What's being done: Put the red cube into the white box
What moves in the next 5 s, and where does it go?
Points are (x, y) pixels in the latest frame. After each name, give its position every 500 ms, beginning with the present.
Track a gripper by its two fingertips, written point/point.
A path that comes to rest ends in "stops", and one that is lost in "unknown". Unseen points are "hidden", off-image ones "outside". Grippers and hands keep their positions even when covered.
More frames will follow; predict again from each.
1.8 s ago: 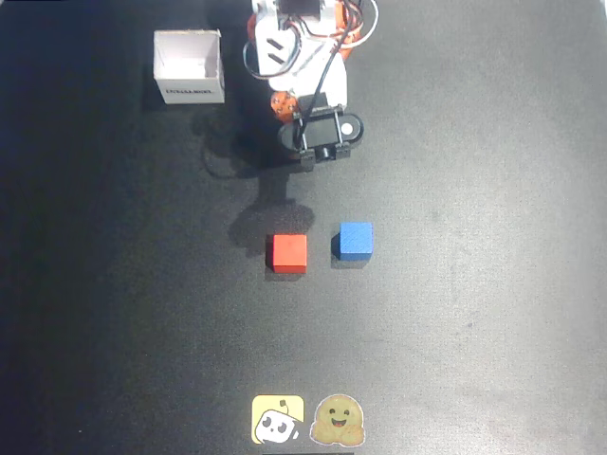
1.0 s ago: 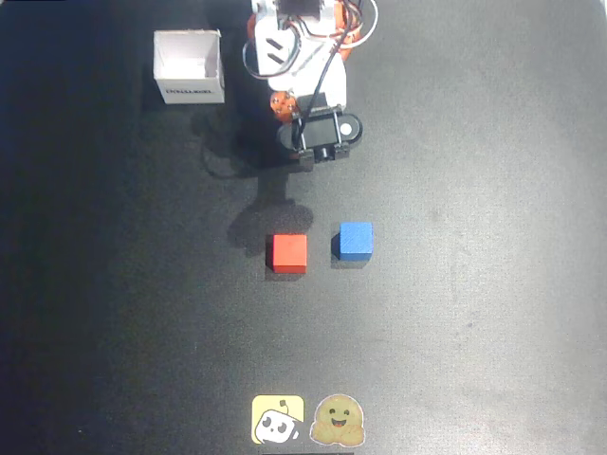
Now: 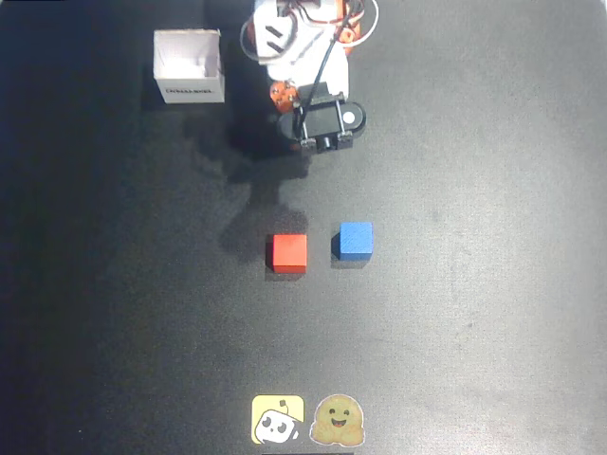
red cube: (289, 253) (289, 253) (289, 253) (289, 253) (289, 253) (293, 254) (286, 252) (246, 188) (189, 84) (172, 43) (175, 41)
orange and white gripper: (306, 149)/(314, 148) (292, 227)/(303, 226) (282, 257)/(295, 257) (266, 261)/(307, 260) (264, 264)/(313, 261) (274, 263)/(313, 262) (270, 260)/(303, 260) (231, 190)/(256, 201) (176, 76)/(187, 102) (162, 34)/(163, 65) (165, 31)/(166, 63)

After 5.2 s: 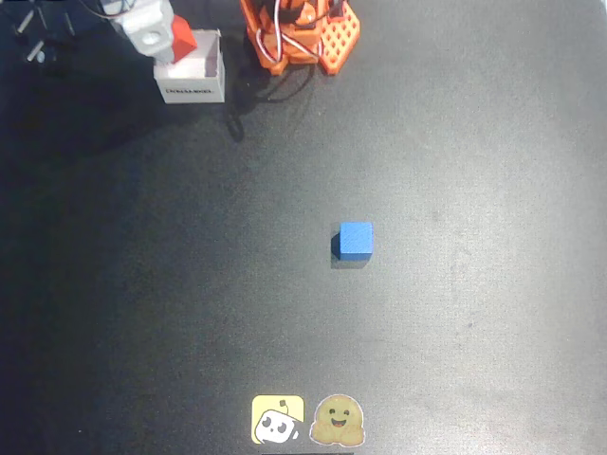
red cube: (176, 42) (187, 72) stops
orange and white gripper: (167, 32)/(168, 64) (149, 25)/(158, 66) (141, 97)/(151, 105) (250, 171)/(261, 170) (279, 180)/(287, 180) (300, 184)/(307, 184) (291, 165)/(299, 165) stops

